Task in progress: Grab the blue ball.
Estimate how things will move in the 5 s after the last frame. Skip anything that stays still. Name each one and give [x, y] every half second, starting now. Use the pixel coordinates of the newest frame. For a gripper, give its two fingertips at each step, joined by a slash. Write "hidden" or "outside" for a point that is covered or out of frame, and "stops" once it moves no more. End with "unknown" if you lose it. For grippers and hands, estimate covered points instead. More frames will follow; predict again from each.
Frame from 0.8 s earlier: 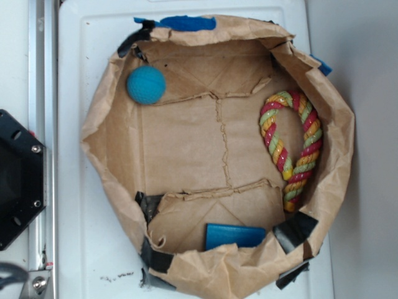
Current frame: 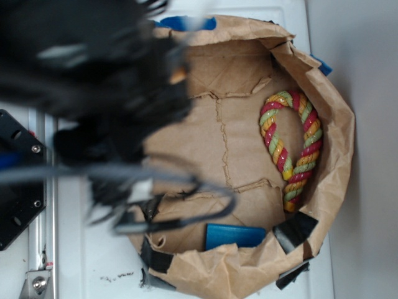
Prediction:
robot's right gripper: [118, 105]/[118, 199] [239, 83]/[210, 159] [239, 83]/[209, 159] [214, 100]/[188, 168] [192, 115]/[164, 176] [184, 103]/[160, 162] [192, 114]/[173, 172] [196, 117]/[177, 175] [187, 106]/[169, 163] [164, 101]/[149, 157] [152, 89]/[136, 145]

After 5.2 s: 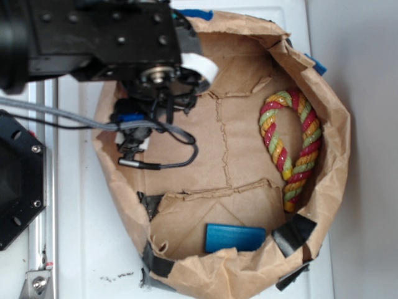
blue ball: hidden [153, 74] [159, 72] hidden hidden hidden hidden hidden [180, 70] [188, 73] [195, 87]
robot's right gripper: [156, 84]/[141, 140] [175, 72]/[163, 127] [184, 63]/[173, 118] [185, 56]/[174, 111] [191, 60]/[179, 112] [208, 69]/[198, 110] [211, 81]/[206, 104] [210, 84]/[206, 100] [212, 81]/[209, 97] [220, 84]/[217, 100] [233, 98]/[230, 115]

